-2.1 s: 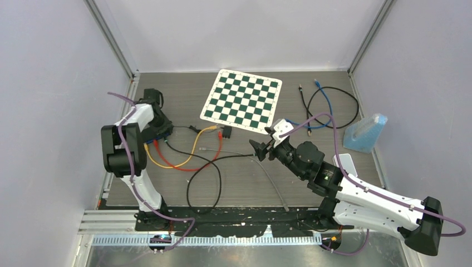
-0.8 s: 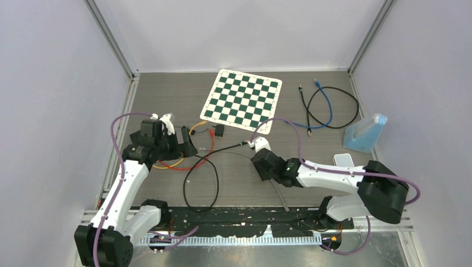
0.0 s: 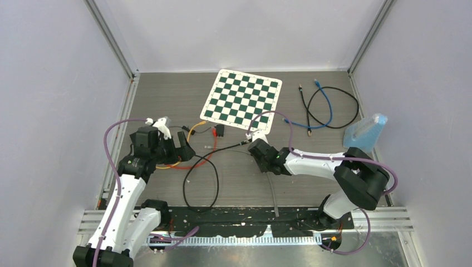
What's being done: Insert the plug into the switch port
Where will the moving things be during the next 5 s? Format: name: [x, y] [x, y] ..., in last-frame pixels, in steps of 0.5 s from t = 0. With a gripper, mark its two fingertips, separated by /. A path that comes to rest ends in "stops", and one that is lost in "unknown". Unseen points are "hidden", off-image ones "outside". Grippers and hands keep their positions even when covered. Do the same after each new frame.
grey ethernet cable: [260, 162] [263, 162] [263, 162] [263, 162] [268, 166] [284, 170] [280, 175] stops
robot's left gripper: [176, 155]/[194, 152] [178, 155]/[196, 152] [173, 153]/[192, 151] [170, 152]/[190, 151] [173, 153]/[193, 154] [174, 153]/[194, 155] [174, 153]/[194, 155] [189, 156]/[206, 160] [246, 146]/[262, 154] [286, 136]/[300, 139] [239, 141]/[256, 144]
robot's right gripper: [264, 163]/[264, 163] [280, 157]/[282, 157] [261, 159]/[266, 156] [259, 159]/[262, 157] [270, 161]/[270, 160] [286, 167]/[286, 167] [286, 170]/[287, 171] [288, 142]/[301, 152] [305, 145]/[323, 150] [320, 148]/[337, 153] [303, 142]/[318, 146]

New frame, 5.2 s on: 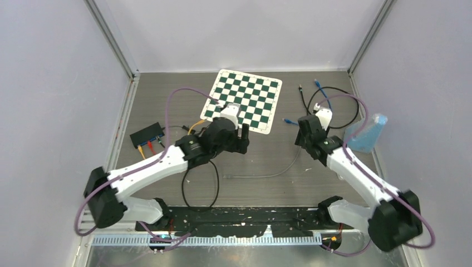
grey ethernet cable: [279, 173] [279, 173] [279, 173] [274, 176] [267, 181] [261, 186] [253, 183] [241, 176] [237, 172] [234, 170] [229, 171]
small white network switch: [345, 166] [345, 166] [345, 166] [345, 166] [345, 166] [345, 166] [345, 166] [345, 166] [345, 166] [345, 166] [327, 161]
robot's left gripper: [230, 136]/[248, 141] [192, 136]/[212, 143] [187, 137]/[207, 145] [205, 138]/[223, 146] [256, 141]/[268, 150] [285, 146]/[295, 156] [289, 154]/[290, 155] [265, 145]/[265, 146] [258, 142]/[258, 142] [253, 144]/[253, 144] [245, 145]/[246, 145]
robot's right gripper: [302, 139]/[314, 142] [301, 131]/[308, 133] [301, 131]/[308, 134] [305, 133]/[306, 134] [301, 138]/[302, 138] [298, 141]/[299, 141] [295, 137]/[303, 144] [329, 128]/[344, 142] [354, 146]/[367, 164] [350, 148]/[362, 166] [339, 150]/[346, 167]

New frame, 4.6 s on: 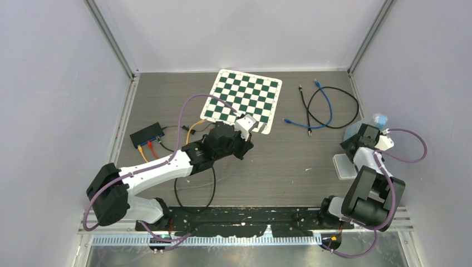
grey ethernet cable: [233, 170] [228, 171] [222, 171] [216, 170] [211, 169] [211, 168] [215, 167] [215, 164] [215, 161] [216, 154] [217, 154]
small white network switch: [345, 166] [322, 160] [309, 157] [300, 155] [291, 154] stops
robot's left gripper: [252, 143]/[252, 144] [244, 146]/[245, 146] [235, 146]/[236, 146] [235, 149]/[235, 149] [228, 140]/[228, 140] [237, 135]/[238, 135] [240, 138]/[240, 139] [241, 138]/[241, 139] [236, 136]/[246, 149] [231, 127]/[240, 142] [248, 135]/[252, 147]
robot's right gripper: [348, 149]/[359, 166] [328, 147]/[335, 164] [297, 136]/[306, 149] [288, 141]/[302, 149] [274, 121]/[285, 124] [260, 128]/[268, 131] [256, 126]/[264, 128] [254, 127]/[258, 128] [254, 126]/[255, 126] [257, 125]/[257, 123] [258, 137]/[258, 134]

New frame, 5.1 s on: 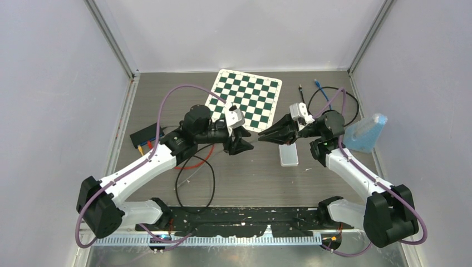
grey ethernet cable: [217, 154] [217, 154] [217, 154] [217, 154] [217, 154] [215, 156] [210, 163] [212, 165] [214, 167] [215, 172] [216, 175]
robot's left gripper: [251, 136]/[254, 147] [257, 139]/[258, 143] [258, 137]/[259, 143] [258, 140]/[258, 141] [257, 140]/[258, 141] [256, 137]/[256, 138] [258, 150]/[258, 151] [255, 154]/[255, 155] [254, 157]/[255, 158] [259, 161]/[259, 162] [259, 165]/[259, 165]
robot's right gripper: [259, 137]/[258, 135] [259, 136]/[259, 134] [259, 136]/[259, 134] [258, 136]/[258, 124] [259, 122]/[263, 114] [262, 124]/[267, 119] [291, 131]/[305, 134] [290, 141]/[300, 144] [280, 142]/[286, 143] [281, 144]/[291, 146] [281, 153]/[288, 156]

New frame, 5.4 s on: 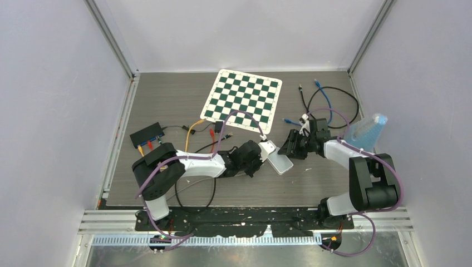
grey ethernet cable: [218, 177] [218, 176] [219, 175] [218, 174] [216, 173] [213, 174] [209, 177] [206, 180] [206, 182] [202, 182] [205, 178]
small white network switch: [280, 162] [279, 162] [278, 162] [275, 159] [273, 156] [269, 157] [263, 160] [260, 162] stops
robot's left gripper: [258, 166]/[259, 167] [261, 165]/[261, 166] [262, 164]/[263, 164] [258, 159]/[259, 160] [258, 159]/[259, 160] [256, 160]/[257, 160] [248, 164]/[249, 165] [245, 166]/[246, 166] [243, 167]/[244, 168] [238, 165]/[239, 165] [243, 160]/[244, 160]
robot's right gripper: [278, 152]/[286, 155] [277, 151]/[284, 154] [276, 153]/[282, 155] [274, 148]/[281, 150] [271, 148]/[277, 150] [272, 149]/[280, 151] [273, 143]/[282, 145] [256, 144]/[265, 143] [257, 151]/[263, 151] stops

